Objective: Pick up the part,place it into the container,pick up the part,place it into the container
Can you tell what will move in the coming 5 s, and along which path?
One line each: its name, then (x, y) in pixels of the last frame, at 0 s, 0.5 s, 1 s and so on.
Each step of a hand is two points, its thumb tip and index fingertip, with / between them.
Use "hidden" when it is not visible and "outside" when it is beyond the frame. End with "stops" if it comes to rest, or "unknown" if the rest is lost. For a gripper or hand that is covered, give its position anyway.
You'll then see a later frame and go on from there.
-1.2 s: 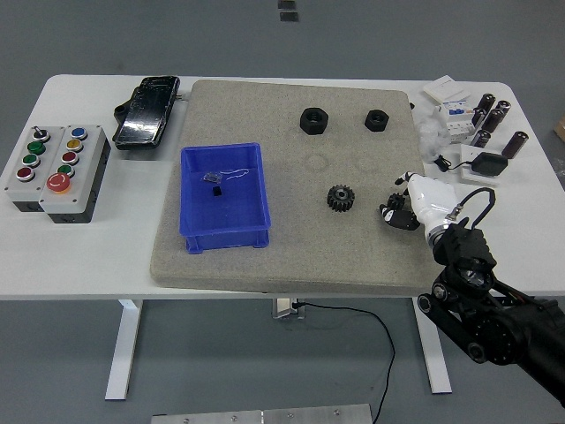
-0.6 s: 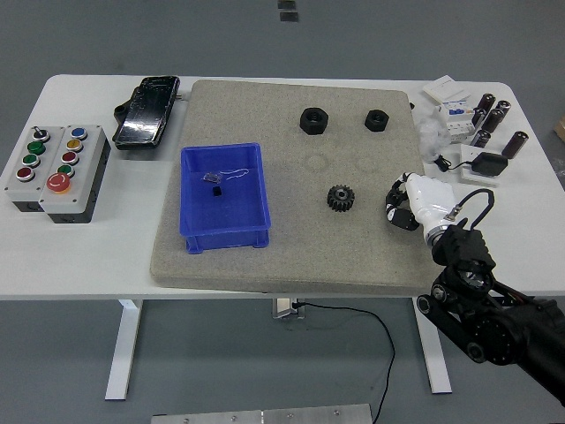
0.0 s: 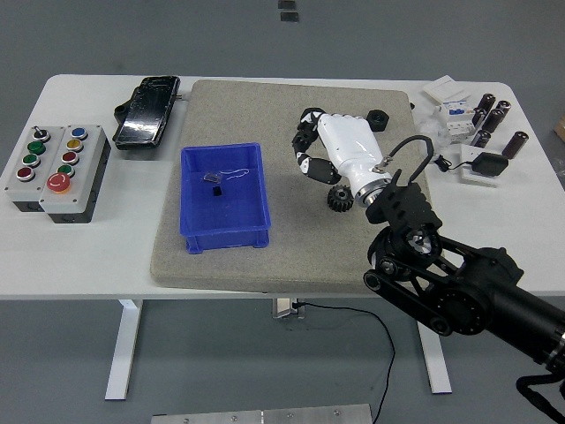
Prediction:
small black gear: (303, 141) (228, 189) (241, 215) (252, 225) (252, 225) (252, 225) (252, 225) (252, 225) hidden hidden hidden
large black gear: (341, 198) (341, 198) (341, 198) (341, 198) (341, 198) (341, 198) (340, 197) (340, 193) (249, 192) (240, 209) (245, 207)
white and black robot hand: (298, 155)/(298, 133) (230, 203)/(224, 175) (237, 212)/(233, 186) (264, 192)/(266, 169) (298, 192)/(309, 166) (306, 204)/(324, 173) (321, 210)/(333, 184) (330, 204)/(334, 179) (242, 208)/(239, 176) (234, 225)/(230, 193) (238, 224)/(234, 192)

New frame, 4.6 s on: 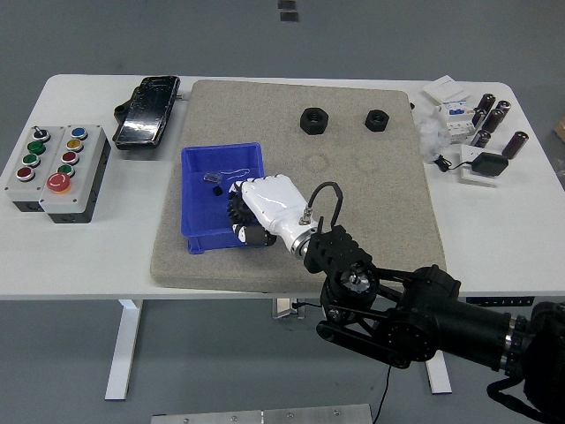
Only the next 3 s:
large black gear: (241, 210) (245, 207) (234, 202) (240, 174) (242, 168) stops
white and black robot hand: (235, 227)/(230, 194) (238, 223)/(235, 192) (235, 218)/(233, 184) (257, 187)/(263, 158) (365, 154)/(375, 143) (488, 150)/(495, 142) outside

